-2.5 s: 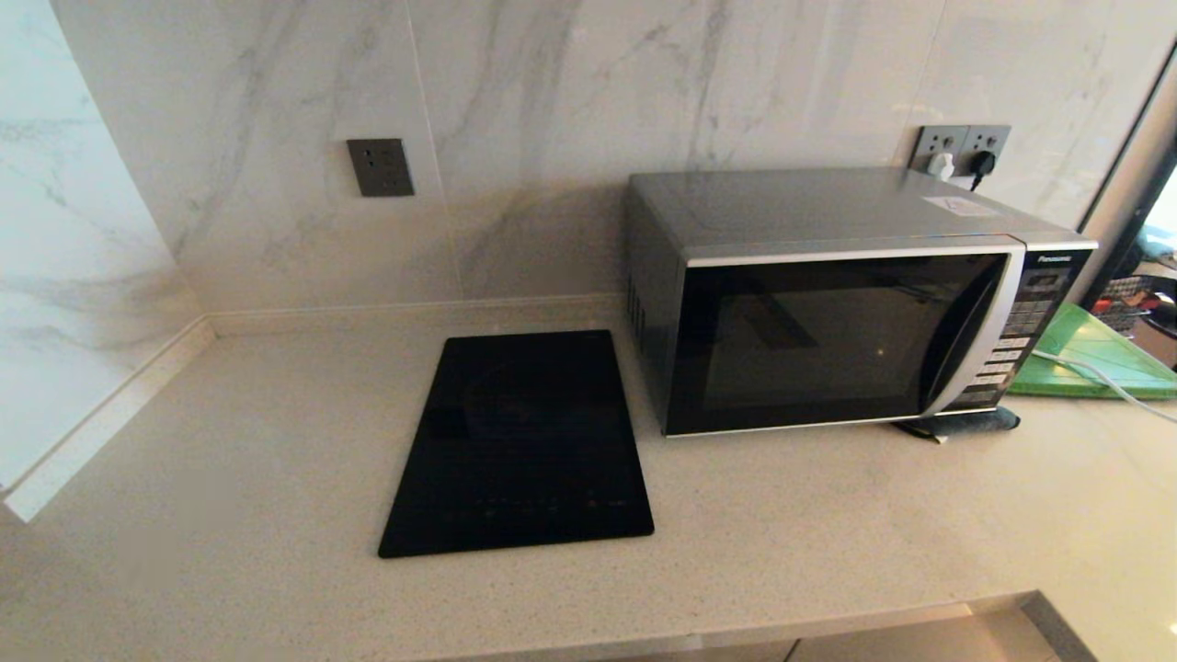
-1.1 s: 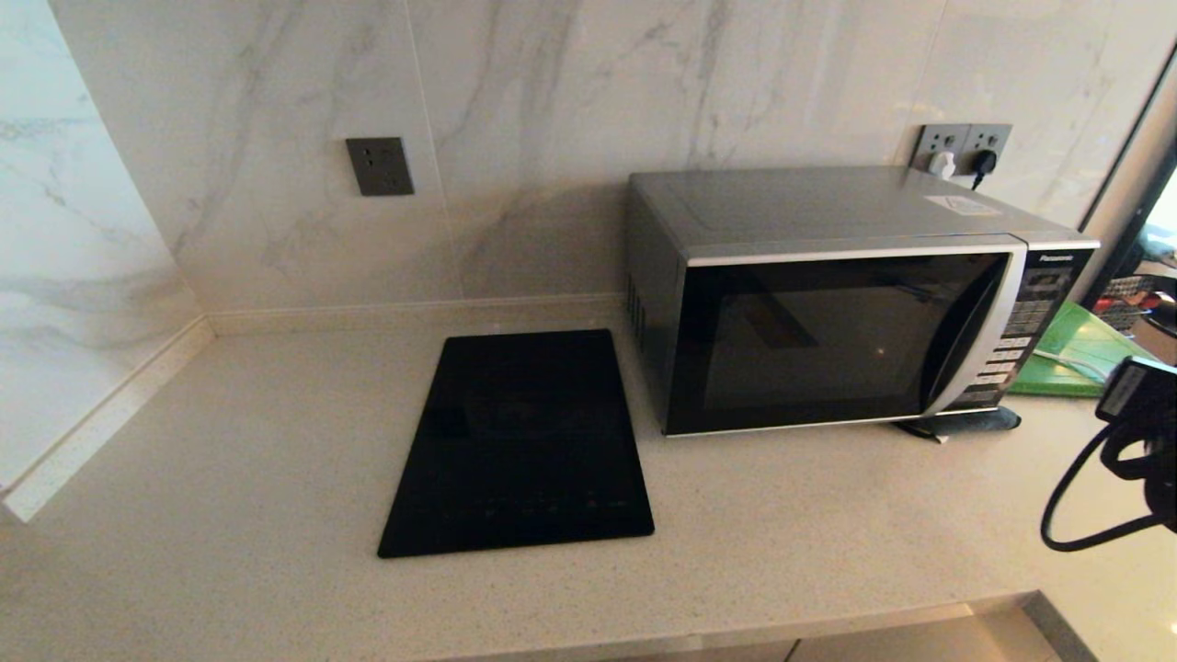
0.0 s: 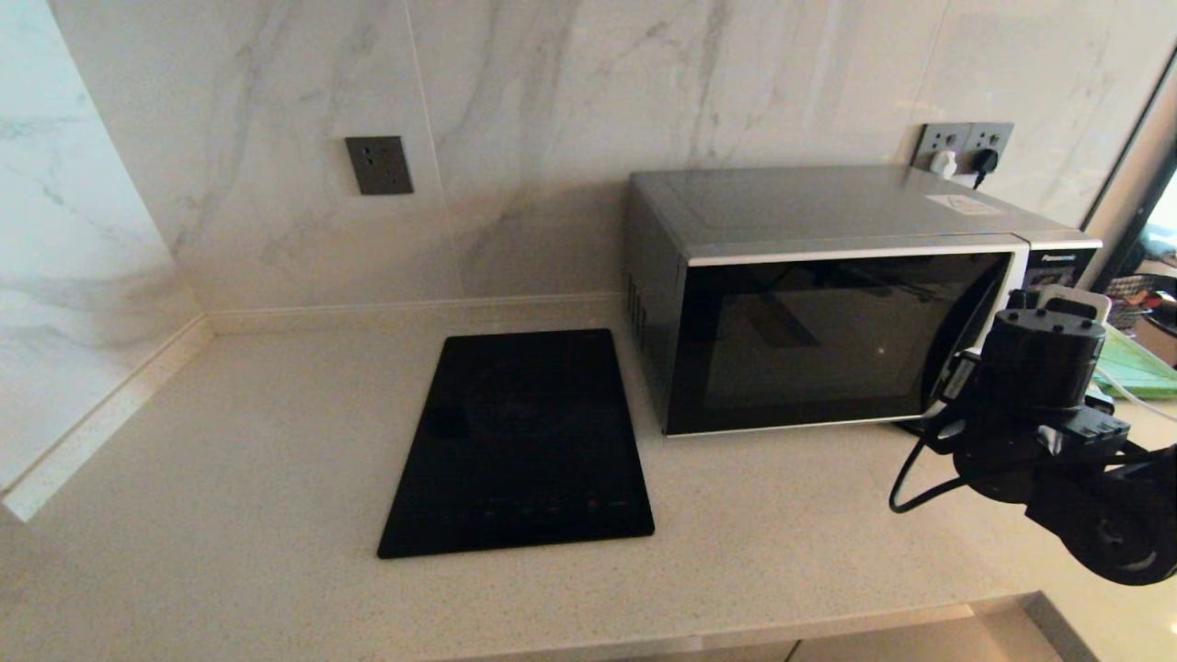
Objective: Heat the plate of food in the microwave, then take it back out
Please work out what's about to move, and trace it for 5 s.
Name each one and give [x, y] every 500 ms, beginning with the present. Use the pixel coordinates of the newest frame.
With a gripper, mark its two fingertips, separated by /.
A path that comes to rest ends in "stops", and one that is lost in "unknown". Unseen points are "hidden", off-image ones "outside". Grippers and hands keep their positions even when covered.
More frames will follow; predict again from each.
robot's right gripper: [954, 342]/[1056, 375] [951, 330]/[1052, 367] [909, 370]/[1005, 395] [926, 345]/[1019, 373] [934, 342]/[1024, 370] [938, 343]/[1027, 372] [945, 343]/[1033, 372] [945, 343]/[1031, 372] [954, 346]/[1021, 369] [979, 352]/[997, 358] [983, 352]/[998, 357]

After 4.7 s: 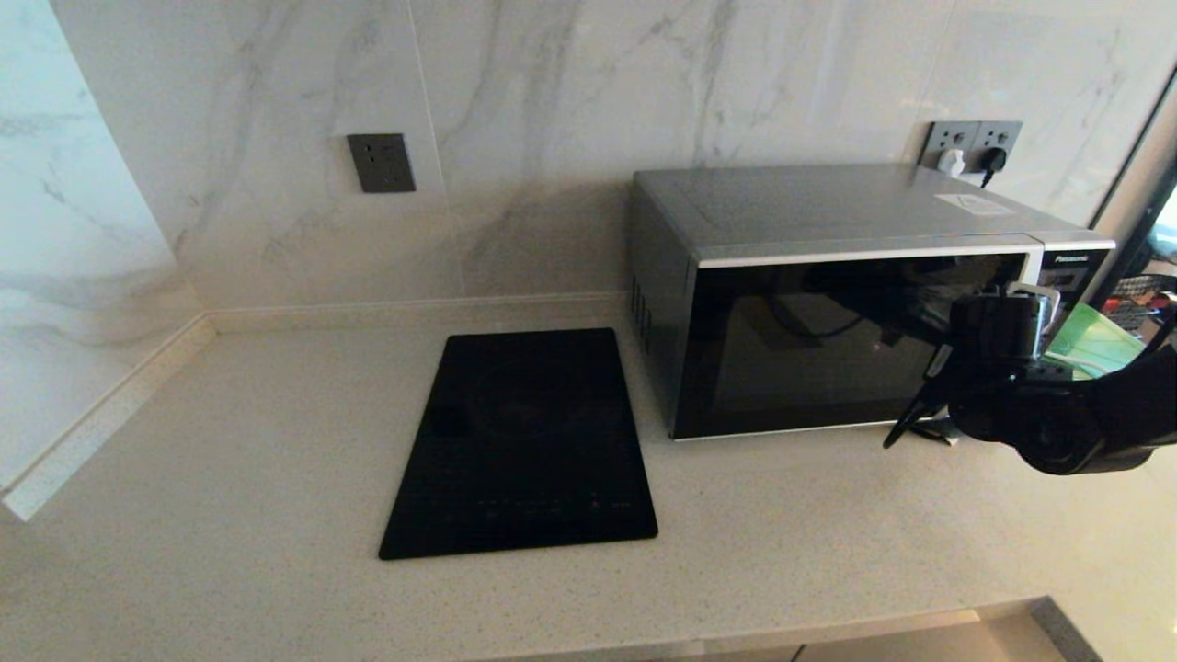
black and silver microwave door: [846, 342] [850, 344] [863, 350] stops
robot's right gripper: [981, 353]/[996, 358] [985, 353]/[1001, 358] [995, 362]/[1011, 367] [993, 375]/[1010, 381] [960, 366]/[1020, 384] [936, 353]/[1023, 376] [1020, 305]/[1146, 330] outside/[1133, 66] outside [1172, 194]/outside [1102, 177]/[1105, 178]

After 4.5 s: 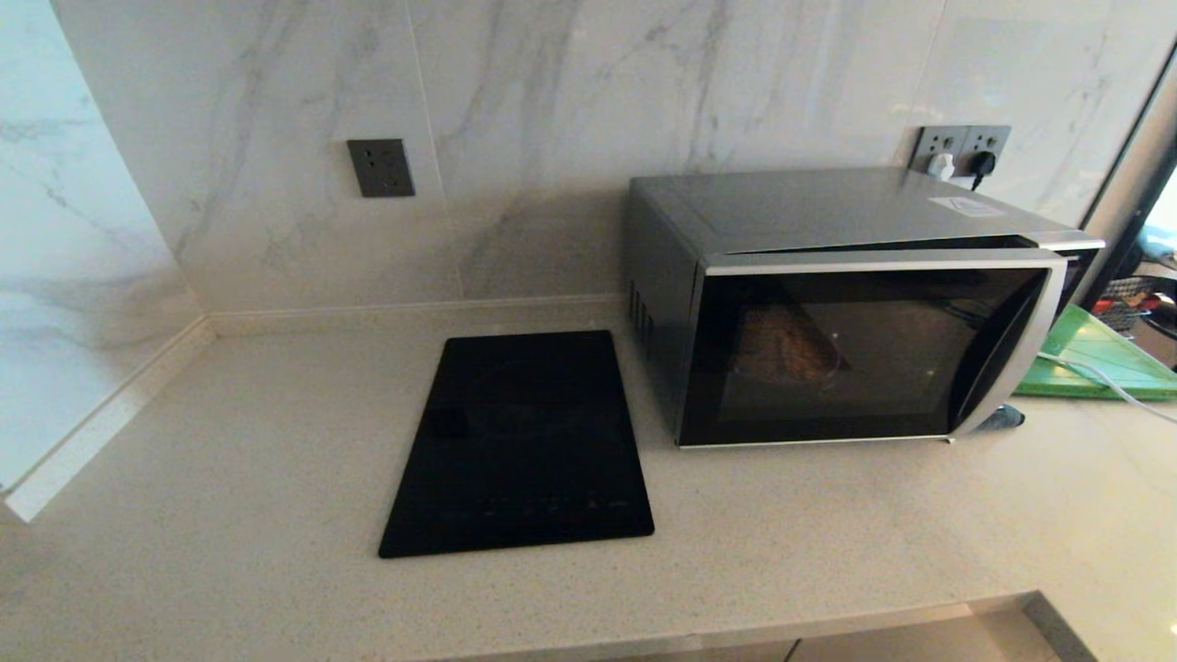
black and silver microwave door: [863, 351] [863, 351] [863, 351] [866, 351] [883, 363] [906, 383] [916, 396] [919, 401] [919, 401] [925, 415] [912, 467]
robot's right gripper: [1167, 190]/outside [1093, 177]/[1095, 178] [1007, 215]/[1009, 215] [986, 232]/[988, 233] [1013, 250]/[1015, 251] [1087, 282]/[1089, 283] outside [1127, 256]/[1130, 257] [1079, 282]/[1082, 282] [1067, 317]/[1070, 317] [1092, 386]/[1095, 387]

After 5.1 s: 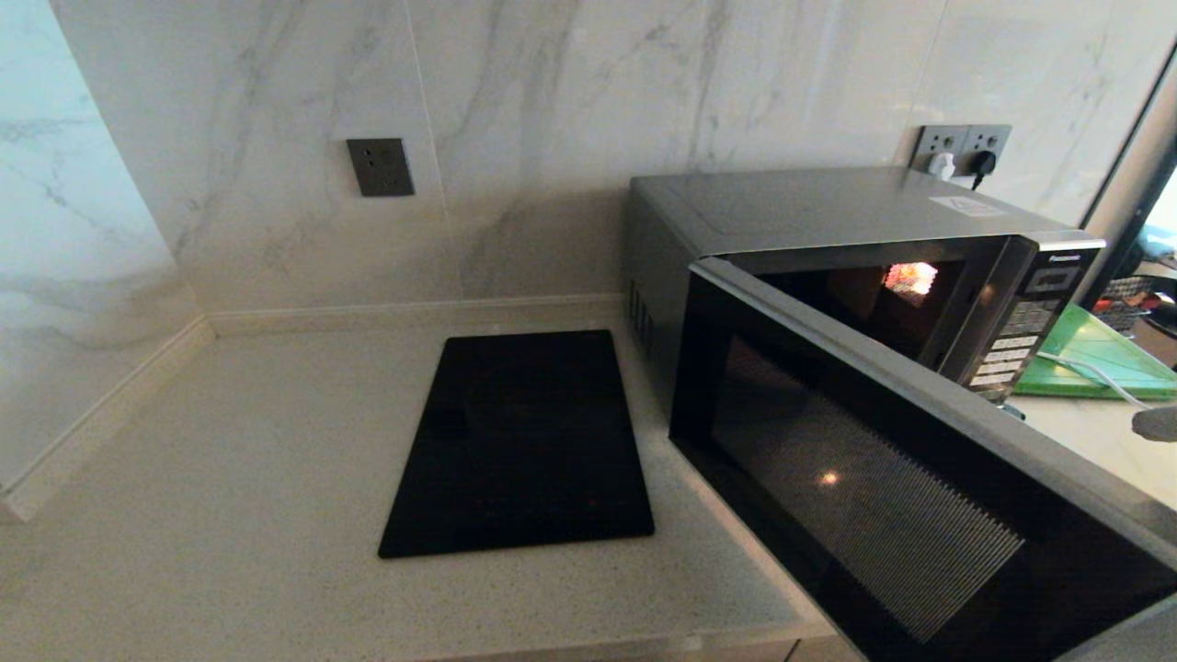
black and silver microwave door: [907, 484] [817, 514] [854, 506] [859, 506] [849, 509] stops
robot's right gripper: [1117, 407]/[1120, 407] [1066, 500]/[1068, 499] [1010, 557]/[1011, 555] [1005, 558]/[1006, 556] [1014, 529]/[1015, 527] [1058, 430]/[1072, 432] [948, 332]/[997, 378] [890, 352]/[945, 416] [860, 347]/[913, 407] [829, 347]/[877, 405] [822, 357]/[871, 414]

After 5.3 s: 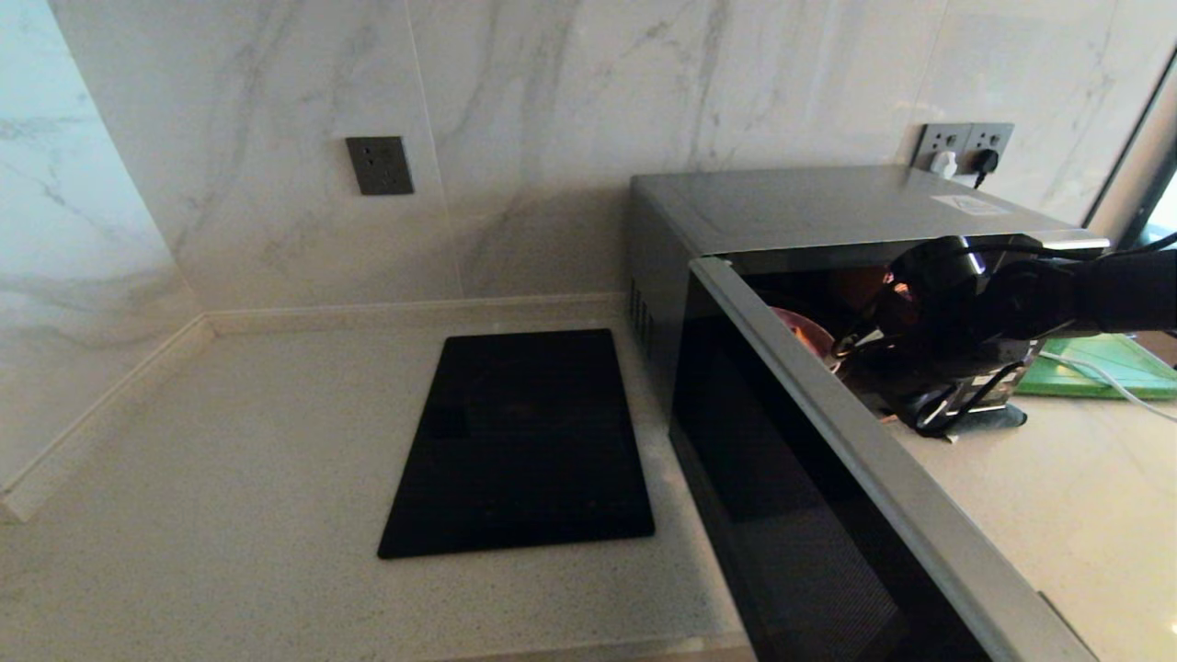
robot's right gripper: [815, 359]/[864, 414] [809, 366]/[858, 420] [806, 373]/[856, 427] [809, 380]/[860, 434] [812, 375]/[862, 431] [815, 377]/[865, 434] [818, 377]/[868, 435] [820, 381]/[871, 438] [818, 367]/[867, 424] [814, 367]/[862, 424] [811, 375]/[860, 430]

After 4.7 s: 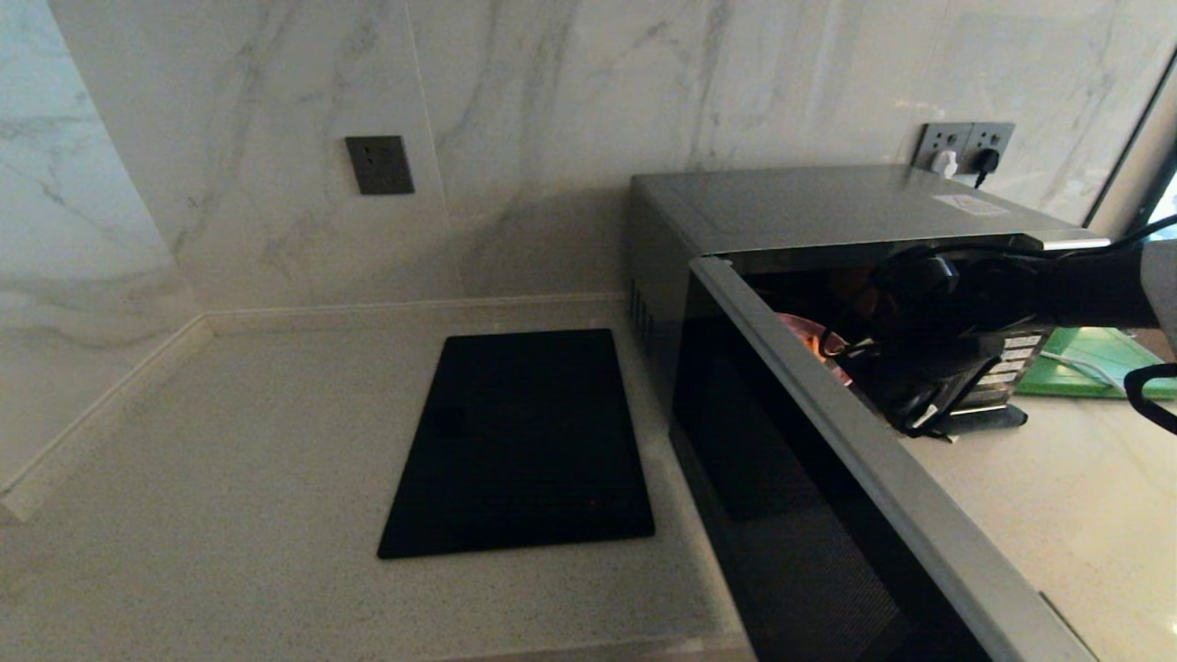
purple plate of fries: [793, 355] [793, 354] [793, 353] [798, 352] [806, 357] [823, 362] [866, 400] [992, 445] [1115, 477] [1175, 491] [1175, 521]
robot's right gripper: [813, 370]/[861, 426] [811, 376]/[859, 431] [824, 387]/[845, 411] [835, 392]/[837, 393] [842, 382]/[843, 384] [853, 380]/[854, 382] [897, 427]/[898, 429] [1013, 482]/[1015, 485] outside outside outside

